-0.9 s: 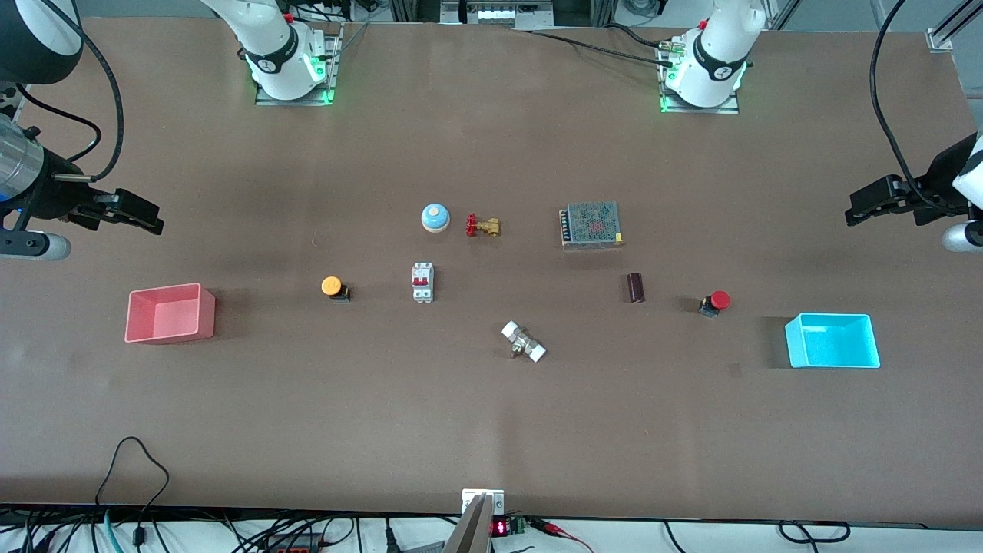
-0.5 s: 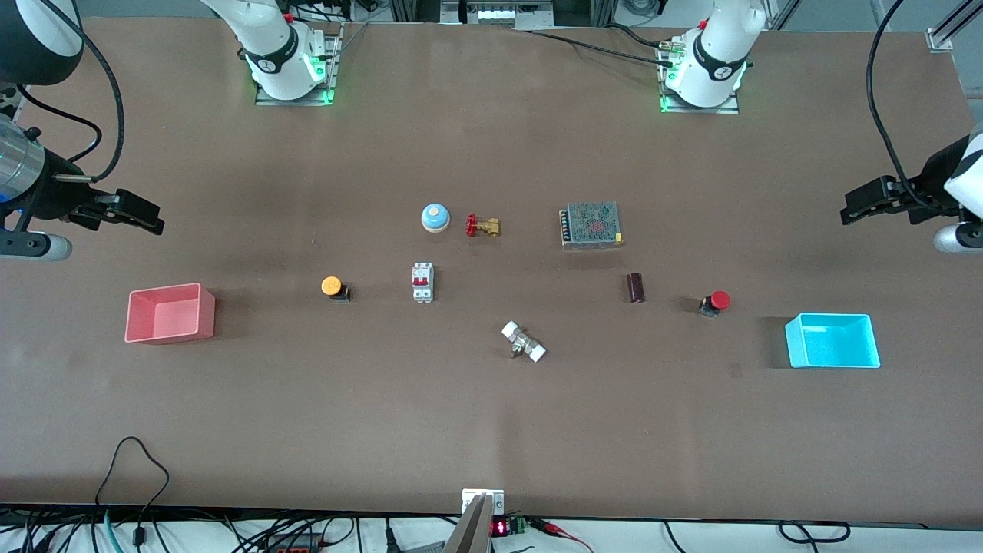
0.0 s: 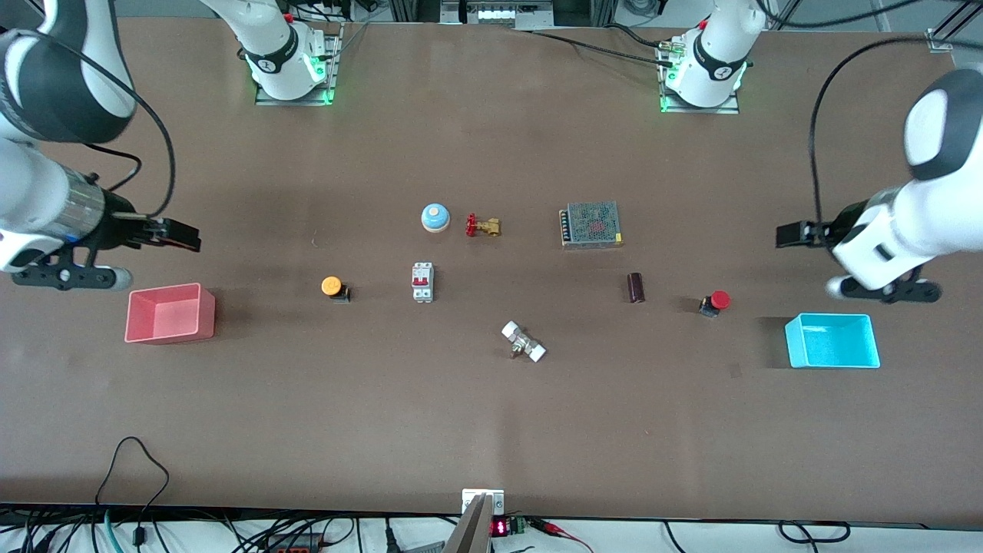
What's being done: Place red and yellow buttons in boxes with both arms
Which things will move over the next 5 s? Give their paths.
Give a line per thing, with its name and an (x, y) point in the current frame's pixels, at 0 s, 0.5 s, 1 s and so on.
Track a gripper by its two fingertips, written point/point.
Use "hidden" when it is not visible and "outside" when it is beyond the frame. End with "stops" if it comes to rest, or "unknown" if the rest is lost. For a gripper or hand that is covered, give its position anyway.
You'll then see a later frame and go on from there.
yellow push button: (335, 289) (335, 289) (335, 289) (335, 289) (335, 289) (335, 289) (335, 289) (319, 290) (213, 289) (175, 305) (152, 315)
red push button: (714, 303) (714, 303) (714, 303) (714, 303) (714, 303) (713, 310) (737, 320) (825, 321) (849, 315) (843, 327) (837, 336)
robot's left gripper: (779, 242)/(833, 244) (729, 282)/(776, 284) (703, 286)/(744, 289) (697, 291)/(738, 296) (697, 293)/(732, 298) (701, 296)/(712, 297) (724, 304)/(732, 305) (813, 306)/(821, 305) (836, 295)/(842, 293) (837, 307)/(843, 306) (827, 318)/(832, 317)
robot's right gripper: (143, 245)/(195, 247) (232, 271)/(280, 273) (278, 288)/(323, 288) (305, 293)/(346, 292) (321, 294)/(362, 292) (321, 295)/(362, 293) (330, 297)/(355, 296) (331, 301)/(347, 300) (195, 298)/(213, 296) (140, 309)/(156, 305) (160, 329)/(176, 325)

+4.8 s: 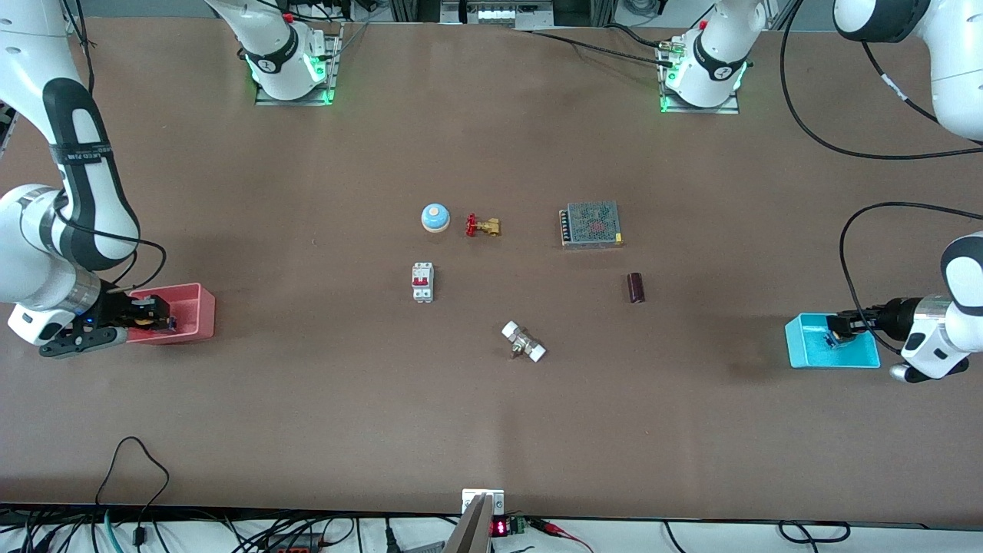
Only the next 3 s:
robot's left gripper: (833, 318)/(838, 316) (827, 323)/(832, 322) (820, 326)/(828, 324) (818, 332)/(847, 327) (834, 338)/(873, 333) (831, 302)/(884, 303) (826, 221)/(884, 220)
robot's right gripper: (154, 329)/(170, 325) (166, 329)/(181, 325) (171, 327)/(187, 323) (157, 330)/(193, 320) (110, 299)/(155, 290) (56, 216)/(115, 211) (69, 198)/(127, 193)

